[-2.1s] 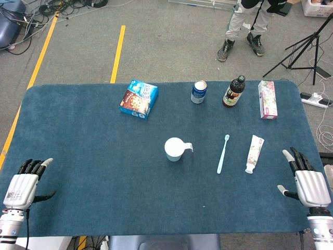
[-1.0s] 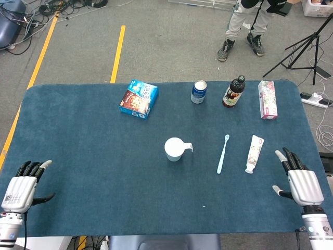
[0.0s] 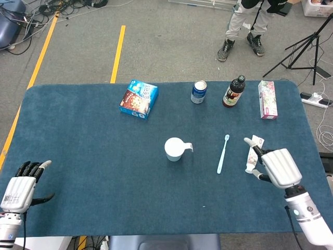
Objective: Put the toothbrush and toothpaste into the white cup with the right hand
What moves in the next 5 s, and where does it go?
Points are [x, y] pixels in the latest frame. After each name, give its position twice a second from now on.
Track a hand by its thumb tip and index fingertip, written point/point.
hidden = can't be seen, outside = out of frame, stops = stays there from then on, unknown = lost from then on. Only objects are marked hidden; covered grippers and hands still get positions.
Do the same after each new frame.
white cup with handle: [176, 149] [176, 149] [176, 149] [176, 149] [176, 149] [176, 149] [176, 149] [176, 149] [178, 150] [183, 150] [189, 155]
left robot hand: [54, 193]/[50, 161] [50, 192]/[46, 160] [47, 191]/[43, 166] [43, 191]/[37, 179] [42, 190]/[35, 181] [39, 191]/[32, 183] stops
right robot hand: [253, 171]/[245, 139] [229, 158]/[216, 132] [211, 159]/[198, 139] [199, 158]/[187, 142] [190, 159]/[179, 145] [185, 158]/[175, 146] [183, 158]/[174, 148] [182, 157]/[175, 149] [184, 157]/[178, 149] [188, 157]/[181, 150] [195, 163]/[188, 157]

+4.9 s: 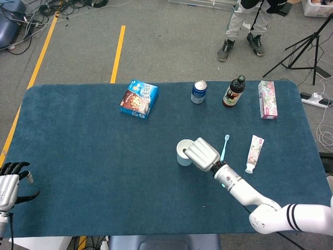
white cup with handle: [187, 152] [199, 168] [210, 178] [217, 180] [220, 180] [221, 181] [223, 182] stops
right robot hand: [193, 160]/[186, 153] [205, 176]/[199, 170] [216, 186]/[210, 182] [222, 188]/[217, 183] [225, 187]/[220, 182] [227, 188]/[221, 183] [229, 189]/[221, 182] [231, 189]/[220, 180] [237, 188]/[224, 171] [248, 169]/[237, 150] [256, 156]/[246, 137]

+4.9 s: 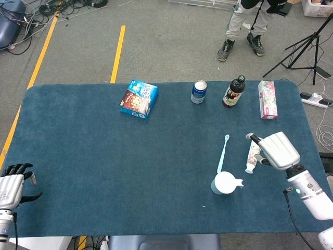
right robot hand: [256, 156]/[247, 136] [254, 155]/[245, 137] [246, 158]/[236, 143] [240, 162]/[228, 145] [235, 163]/[223, 146] [229, 165]/[215, 148] [227, 165]/[213, 148] [225, 165]/[211, 148] [222, 164]/[208, 147] [220, 163]/[207, 146] [221, 167]/[210, 154]

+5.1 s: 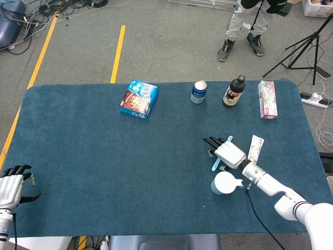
light blue toothbrush: [222, 154] [222, 154] [222, 153] [223, 154] [226, 156] [227, 153] [231, 150] [235, 148] [235, 153] [231, 167] [227, 181]
right robot hand: [221, 168]/[211, 156] [219, 165]/[212, 156] [219, 164]/[213, 157] [218, 164]/[215, 159] [218, 163]/[216, 159] [220, 161]/[218, 157] [224, 157]/[222, 153] [229, 155]/[228, 150] [230, 162]/[229, 156] [228, 176]/[226, 169] [227, 190]/[224, 182]

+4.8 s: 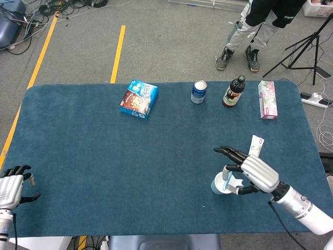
light blue toothbrush: [228, 178] [225, 185] [226, 187] [228, 186] [228, 186] [229, 186] [229, 186] [227, 188] [224, 190] stops
right robot hand: [228, 186]/[225, 179] [225, 194]/[222, 187] [226, 195]/[224, 188] [230, 191]/[227, 185] [232, 190]/[229, 184] [232, 191]/[230, 184] [234, 192]/[231, 184] [238, 194]/[233, 182] [245, 192]/[238, 175] [260, 179]/[253, 159] [276, 168]/[272, 149]

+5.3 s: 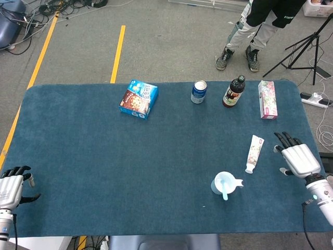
right robot hand: [280, 169]/[275, 151] [272, 169]/[264, 151] [264, 168]/[250, 142] [257, 167]/[241, 141] [246, 162]/[231, 137] [243, 160]/[230, 135] [249, 162]/[238, 139] [249, 162]/[239, 141] [247, 161]/[238, 142] [244, 160]/[236, 143] [243, 160]/[234, 145]

